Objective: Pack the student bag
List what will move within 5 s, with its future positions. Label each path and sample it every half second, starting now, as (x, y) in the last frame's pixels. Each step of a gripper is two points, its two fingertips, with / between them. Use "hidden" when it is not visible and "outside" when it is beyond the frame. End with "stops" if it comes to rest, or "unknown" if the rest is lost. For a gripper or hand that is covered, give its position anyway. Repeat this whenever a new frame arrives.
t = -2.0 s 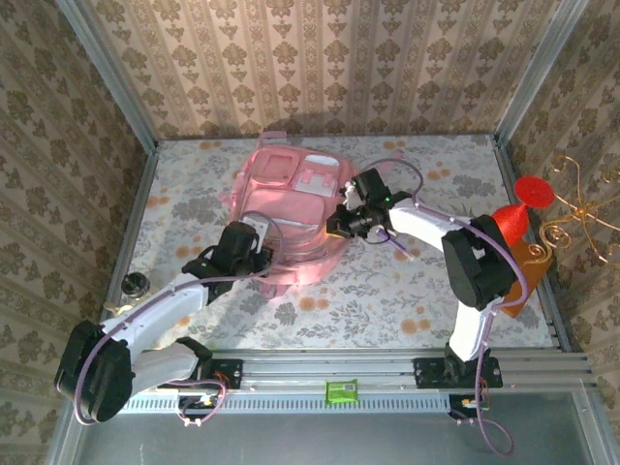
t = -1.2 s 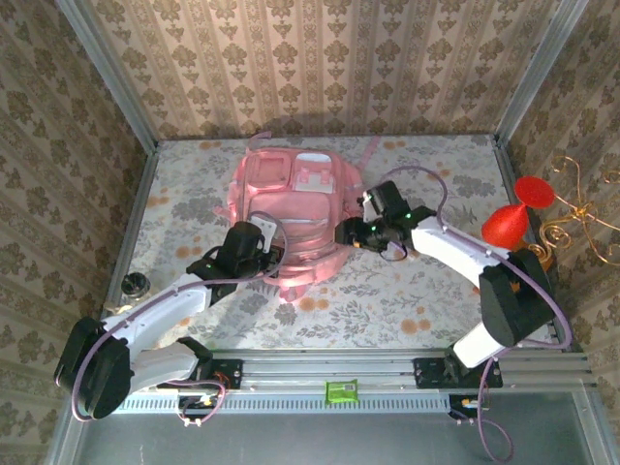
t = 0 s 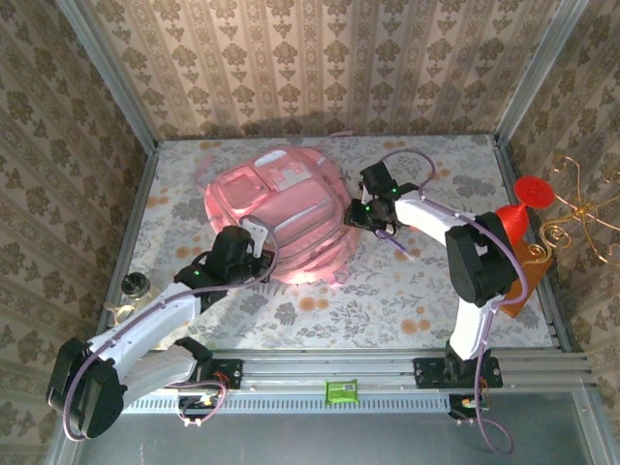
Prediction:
robot's left gripper: (275, 254)/(275, 254) (282, 256)/(282, 256) (274, 253)/(274, 253) (266, 245)/(266, 245) (272, 245)/(272, 245) (266, 244)/(266, 244) (258, 241)/(259, 241) (260, 231)/(285, 238) (295, 216)/(314, 228) (294, 213)/(301, 216) (285, 205)/(286, 206)
robot's right gripper: (348, 223)/(357, 225) (330, 253)/(352, 257) (345, 248)/(351, 250) (350, 231)/(356, 232) (344, 237)/(365, 242) (347, 245)/(350, 246) (349, 241)/(351, 242) (343, 250)/(345, 251) (341, 250)/(344, 251) (340, 250)/(343, 251) (330, 255)/(339, 256)

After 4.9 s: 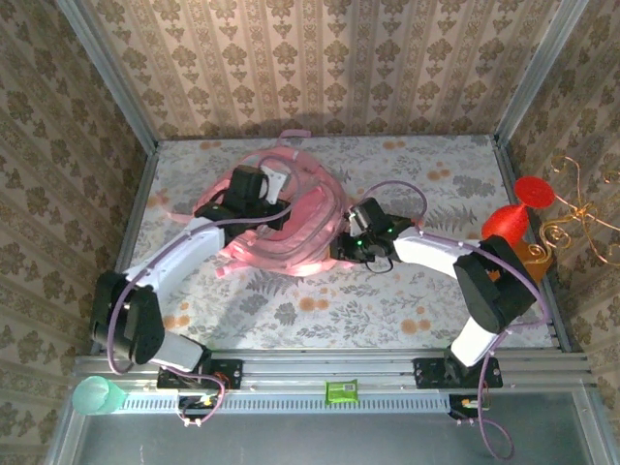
pink backpack: (274, 212) (277, 216) (277, 219) (277, 219) (277, 219) (278, 220) (281, 223) stops
purple pen: hidden hidden (396, 243) (394, 245) (382, 252) (350, 248) (298, 223) (286, 219) (275, 215) stops
robot's left gripper: (287, 206)/(288, 207) (279, 204)/(280, 204) stops
robot's right gripper: (332, 254)/(340, 255) (369, 233)/(391, 233) (380, 233)/(413, 230) (384, 253)/(406, 246) (383, 253)/(387, 251) (354, 239)/(357, 238) (292, 223)/(294, 224) (280, 206)/(287, 214) (324, 207)/(341, 210) (373, 211)/(400, 211) (364, 221)/(386, 221)

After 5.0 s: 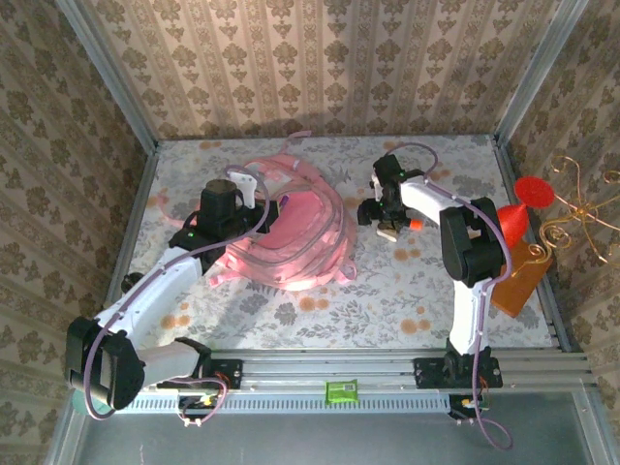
small beige stapler: (388, 231) (386, 245) (365, 237) (305, 211) (294, 216) (284, 220) stops
black highlighter with orange cap: (404, 221) (404, 221) hidden hidden hidden (404, 221) (404, 221) (399, 226) (394, 231) (365, 227) (325, 218)
robot's right gripper: (365, 223)/(386, 222) (371, 246)/(393, 244) (376, 241)/(386, 241) (295, 209)/(303, 212) (280, 205)/(296, 212) (351, 190)/(376, 193) (385, 208)/(412, 212) (383, 229)/(408, 231) (390, 234)/(398, 234) (361, 205)/(367, 207) (293, 214)/(298, 217)

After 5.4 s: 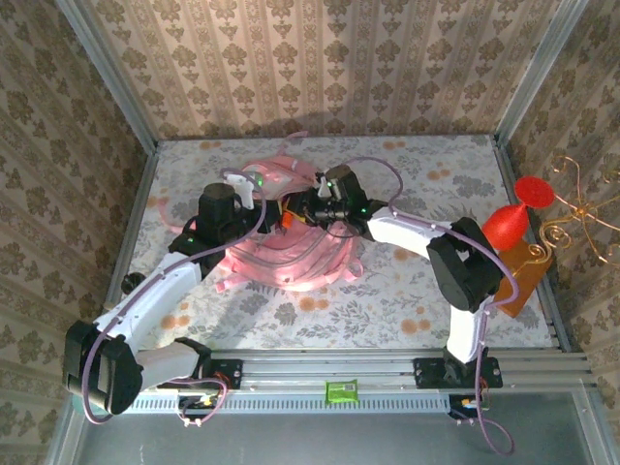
robot's left gripper: (278, 202)/(279, 202) (277, 201)/(278, 201) (278, 201)/(279, 201) (288, 215)/(289, 215) (305, 227)/(312, 228) (250, 212)/(274, 214) (253, 230)/(274, 228) (276, 238)/(294, 238) (278, 240)/(290, 239) (285, 240)/(286, 239) (285, 239)/(286, 239)
robot's right gripper: (287, 208)/(291, 212) (286, 204)/(297, 212) (310, 208)/(324, 214) (325, 223)/(333, 226) (337, 203)/(343, 205) (331, 220)/(345, 221) (305, 241)/(321, 242) (321, 223)/(334, 224) (332, 229)/(348, 229) (304, 263)/(320, 260) (293, 269)/(311, 269)

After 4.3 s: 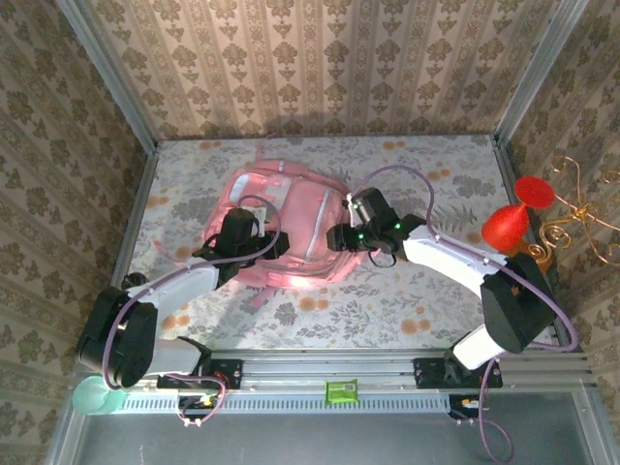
robot's right gripper: (330, 241)/(346, 239) (290, 269)/(308, 266) (290, 268)/(309, 268) (293, 267)/(309, 268) (303, 267)/(310, 267) (307, 267)/(309, 267) (305, 267)/(315, 267) (310, 267)/(313, 267) (318, 267)/(320, 267) (322, 265)/(323, 265) (319, 264)/(323, 262)

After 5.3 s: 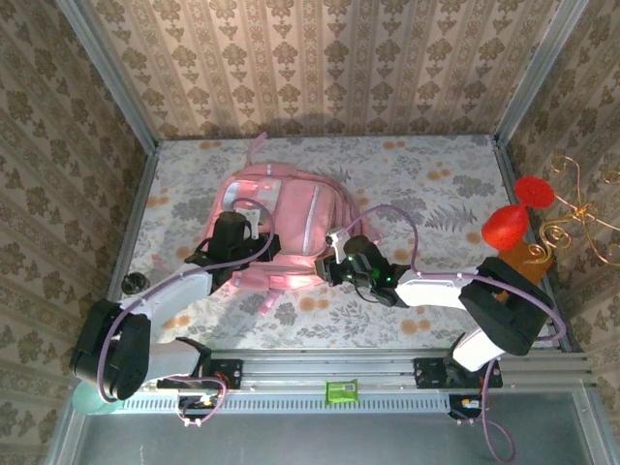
pink backpack: (285, 228) (284, 228) (282, 228) (276, 227) stops
robot's left gripper: (278, 239)/(279, 239) (277, 239)/(278, 239) (277, 239)/(277, 239) (274, 239)/(275, 239) (267, 239)/(268, 239) (267, 239)/(268, 239) (266, 239)/(267, 239) (265, 238)/(266, 239) (265, 238)/(266, 238) (266, 237)/(266, 237) (257, 228)/(274, 232)
robot's right gripper: (317, 262)/(322, 259) (316, 263)/(321, 261) (318, 263)/(319, 263) (330, 257)/(330, 257) (339, 254)/(341, 254) (317, 263)/(325, 258) (315, 266)/(323, 261) (310, 265)/(316, 262) (320, 261)/(321, 260) (325, 248)/(325, 248) (324, 249)/(324, 248)

